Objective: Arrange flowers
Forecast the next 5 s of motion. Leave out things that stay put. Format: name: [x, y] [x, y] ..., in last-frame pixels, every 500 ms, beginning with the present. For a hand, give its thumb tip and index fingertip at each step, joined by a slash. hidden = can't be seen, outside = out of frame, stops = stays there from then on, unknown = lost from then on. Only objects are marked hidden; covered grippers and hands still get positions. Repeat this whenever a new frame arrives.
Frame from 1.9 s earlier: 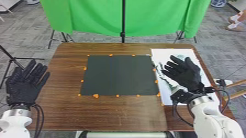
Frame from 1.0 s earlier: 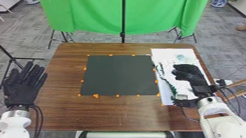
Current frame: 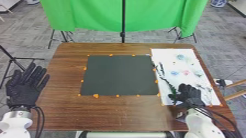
green leafy sprig: [171, 90] [170, 90] [170, 90] [170, 90] [172, 91] [174, 92] [174, 92] [174, 92] [173, 92] [173, 93] [159, 86]
left hand: [18, 71]/[33, 64] [18, 72]/[33, 64] [18, 72]/[34, 65] [20, 72]/[35, 65] [20, 72]/[36, 66] stops
right hand: [169, 96]/[180, 89] [165, 94]/[177, 88] [163, 93]/[175, 86] [165, 92]/[173, 86] [169, 91]/[175, 86] [174, 95]/[180, 87] [175, 94]/[182, 86] [171, 92]/[177, 86] [170, 93]/[174, 86] [171, 94]/[174, 87] [159, 84]/[162, 78]

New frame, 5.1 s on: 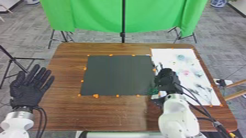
green leafy sprig: [156, 84] [127, 77] [106, 82] [101, 84] stops
olive branching sprig: [202, 93] [202, 93] [202, 93] [202, 93] [202, 93] [202, 93] [202, 93] [202, 93] [202, 93] [201, 95] [197, 91]
left hand: [22, 72]/[37, 66] [26, 72]/[41, 66] [32, 72]/[47, 66] [34, 70]/[48, 64] [34, 69]/[48, 63] [32, 69]/[47, 63] [26, 71]/[41, 64] [23, 72]/[37, 66] [28, 74]/[40, 66] stops
right hand: [156, 82]/[160, 76] [127, 72]/[130, 66] [105, 77]/[109, 69] [97, 78]/[102, 69] [97, 77]/[102, 69] [106, 72]/[112, 65] [158, 57]/[163, 52] [214, 84]/[221, 78] [203, 90]/[212, 84] [202, 95]/[208, 89] [197, 92]/[203, 86]

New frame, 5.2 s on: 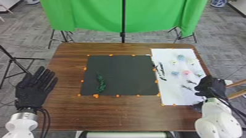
olive branching sprig: [195, 88] [155, 74] [139, 75] [128, 80] [118, 83] stops
left hand: [29, 74]/[42, 67] [37, 73]/[51, 67] [44, 71]/[57, 66] [50, 70]/[63, 65] [55, 69]/[67, 64] [51, 69]/[64, 64] [45, 69]/[58, 64] [42, 71]/[55, 66] [42, 72]/[55, 66] stops
right hand: [195, 89]/[201, 83] [157, 75]/[162, 69] [140, 76]/[144, 70] [127, 80]/[132, 74] [117, 83]/[121, 77] [115, 82]/[120, 76] [114, 78]/[120, 73] [122, 85]/[128, 80] [114, 91]/[122, 86] [143, 74]/[152, 69] [159, 64]/[170, 57]

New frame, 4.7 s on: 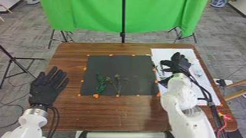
dark forked sprig: [160, 71] [160, 71] [160, 71] [159, 71] [156, 72] [146, 74] [136, 81] [134, 83] stops
left hand: [43, 73]/[55, 67] [43, 72]/[56, 67] [44, 73]/[57, 67] [47, 72]/[58, 67] [49, 72]/[59, 67] [49, 73]/[58, 67] [48, 72]/[59, 67] [46, 73]/[58, 67] stops
right hand: [161, 62]/[172, 58] [158, 64]/[168, 56] [156, 68]/[163, 60] [155, 69]/[159, 62] [155, 70]/[159, 63] [145, 72]/[150, 67] [138, 79]/[143, 74] [137, 81]/[143, 77] [144, 81]/[150, 76] [157, 79]/[162, 74] [170, 78]/[173, 72]

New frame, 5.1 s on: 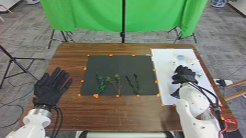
light blue flower: [176, 74] [175, 75] [125, 59] [92, 73] [88, 78] [91, 79] [94, 82] stops
left hand: [47, 74]/[58, 68] [47, 75]/[58, 69] [47, 76]/[59, 71] [47, 75]/[58, 70] [46, 74]/[58, 68] [46, 72]/[58, 67] [45, 72]/[57, 67] [43, 74]/[56, 69] [40, 76]/[53, 70] [41, 77]/[53, 71] [43, 76]/[56, 71]
right hand: [173, 77]/[175, 71] [173, 78]/[175, 73] [126, 63]/[126, 56] [94, 75]/[90, 69] [90, 79]/[87, 73] [92, 80]/[90, 73] [96, 79]/[92, 69] [102, 68]/[102, 55] [172, 58]/[179, 49] [181, 72]/[187, 65] [176, 67]/[179, 61]

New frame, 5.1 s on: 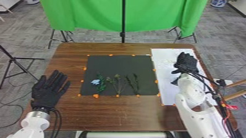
pink flower: hidden [115, 47] [105, 57] [97, 65] [97, 65] hidden hidden hidden [100, 69] stops
left hand: [43, 76]/[56, 71] [49, 76]/[61, 71] [45, 73]/[58, 68] [43, 70]/[55, 65] [43, 69]/[55, 63] [43, 68]/[55, 63] [42, 69]/[54, 63] [41, 71]/[53, 65] [37, 74]/[50, 68] [33, 74]/[48, 68] [34, 75]/[48, 68]
right hand: [175, 66]/[178, 60] [114, 50]/[115, 42] [104, 59]/[105, 52] [96, 66]/[98, 59] [97, 67]/[98, 60] [97, 69]/[99, 60] [98, 69]/[99, 59] [116, 60]/[118, 51] [160, 41]/[168, 34] [190, 69]/[198, 61] [193, 73]/[199, 67]

